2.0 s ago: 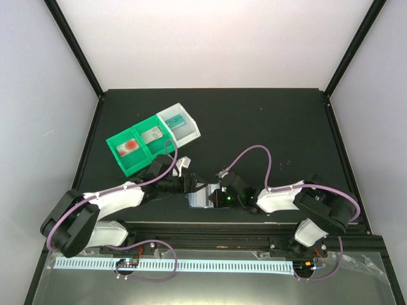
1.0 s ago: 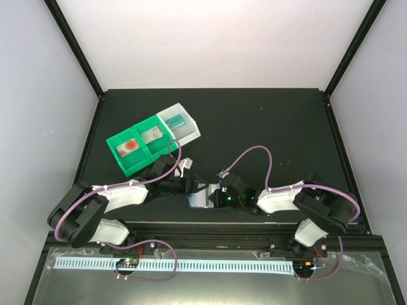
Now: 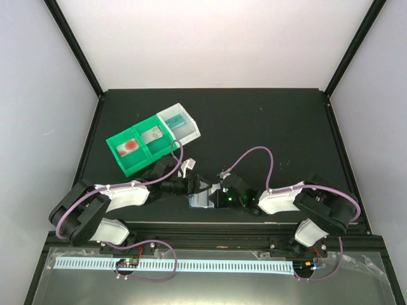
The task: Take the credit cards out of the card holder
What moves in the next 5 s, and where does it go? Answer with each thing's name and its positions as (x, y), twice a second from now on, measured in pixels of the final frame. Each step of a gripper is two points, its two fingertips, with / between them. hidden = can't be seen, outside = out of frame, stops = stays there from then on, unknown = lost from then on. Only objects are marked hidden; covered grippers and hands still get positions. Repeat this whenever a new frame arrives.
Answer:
white patterned card: (203, 195) (210, 195) (216, 194) (216, 195) (217, 196) (215, 195) (213, 194) stops
robot's left gripper: (200, 189)/(212, 186) (208, 193)/(219, 190) (212, 192)/(223, 190) (203, 188)/(214, 186) (201, 189)/(210, 187) (203, 191)/(212, 189) (203, 191)/(211, 189) (202, 191)/(211, 189) (202, 191)/(210, 189) (202, 190)/(210, 188) (206, 192)/(212, 190)
robot's right gripper: (210, 198)/(211, 198) (215, 196)/(218, 196) (225, 193)/(228, 193) (218, 192)/(222, 192) (218, 195)/(221, 195) stops

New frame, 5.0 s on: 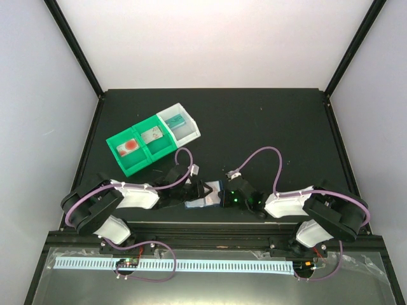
white patterned card: (211, 193) (208, 192) (204, 190) (202, 192) (206, 206) (205, 216) (205, 200) (205, 187) (204, 179) (204, 172) (204, 173)
robot's left gripper: (206, 192)/(212, 190) (209, 191)/(209, 191) (203, 189)/(203, 189) (199, 191)/(199, 191) (203, 205)/(203, 205) (203, 214)/(203, 214) (195, 193)/(198, 199) (190, 187)/(190, 190) (193, 184)/(192, 185) (193, 181)/(193, 180) (196, 179)/(196, 179)
robot's right gripper: (219, 194)/(219, 194) (218, 194)/(218, 194) (218, 193)/(218, 193) (222, 192)/(225, 191) (219, 201)/(226, 191) (212, 211)/(214, 208) (213, 204)/(213, 204) (213, 178)/(213, 178) (211, 171)/(211, 171) (213, 172)/(213, 172) (215, 173)/(215, 173)

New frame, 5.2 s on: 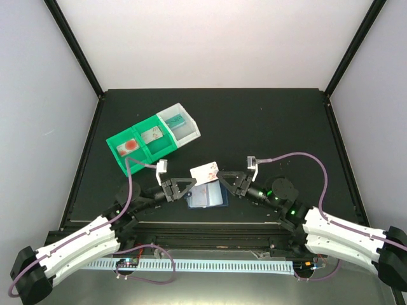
white patterned card: (205, 173) (195, 163) (171, 148) (160, 141) (155, 137) (151, 135) stops
robot's left gripper: (195, 180)/(195, 180) (186, 171)/(187, 171) (165, 154)/(165, 154) (149, 139)/(149, 139) (150, 136)/(150, 136) (148, 134)/(148, 134) (148, 131)/(148, 131) (147, 132)/(150, 129) (148, 135)/(154, 129) (140, 127)/(151, 118) (145, 143)/(161, 134)
robot's right gripper: (218, 174)/(219, 176) (222, 185)/(230, 185) (228, 188)/(238, 185) (226, 187)/(237, 184) (227, 186)/(239, 182) (227, 180)/(241, 177) (226, 180)/(241, 175) (225, 180)/(240, 175) (224, 186)/(239, 181) (223, 190)/(238, 185) (222, 191)/(237, 187)

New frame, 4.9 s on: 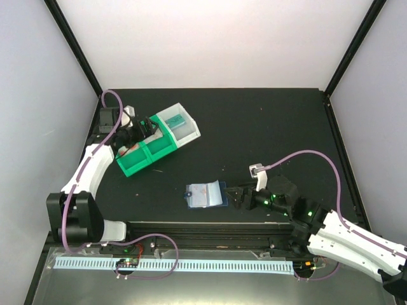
robot's left gripper: (141, 136)/(157, 125) (155, 160)/(171, 156) (169, 181)/(183, 179) (173, 188)/(185, 185) (175, 189)/(186, 185) (178, 190)/(187, 186) (184, 192)/(194, 188) (189, 191)/(201, 186) (190, 193)/(203, 188) (195, 195)/(208, 189) (203, 197)/(215, 191)
robot's right gripper: (224, 191)/(239, 186) (220, 192)/(227, 190) (210, 193)/(214, 193) (204, 195)/(209, 194) (204, 195)/(207, 195) (206, 197)/(206, 197) (205, 199)/(205, 199) (204, 201)/(204, 201) (204, 201)/(204, 201) (205, 202)/(205, 202) (209, 199)/(213, 199)

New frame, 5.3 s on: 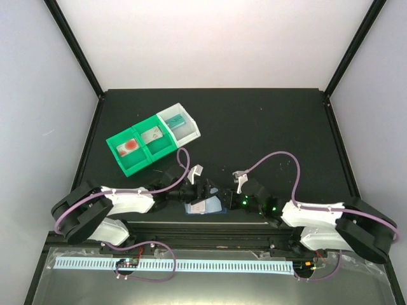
robot's left gripper: (210, 196)/(222, 190) (205, 190)/(219, 186) (189, 191)/(196, 190) (190, 196)/(191, 196) (191, 199)/(191, 199) (189, 198)/(189, 198) (191, 195)/(191, 195) stops
robot's right gripper: (216, 194)/(222, 194) (220, 195)/(225, 194) (205, 196)/(208, 196) (202, 198)/(205, 198) (203, 200)/(207, 200) (203, 200)/(204, 200) (205, 201)/(205, 201) (208, 201)/(209, 201) (206, 199)/(208, 199) stops

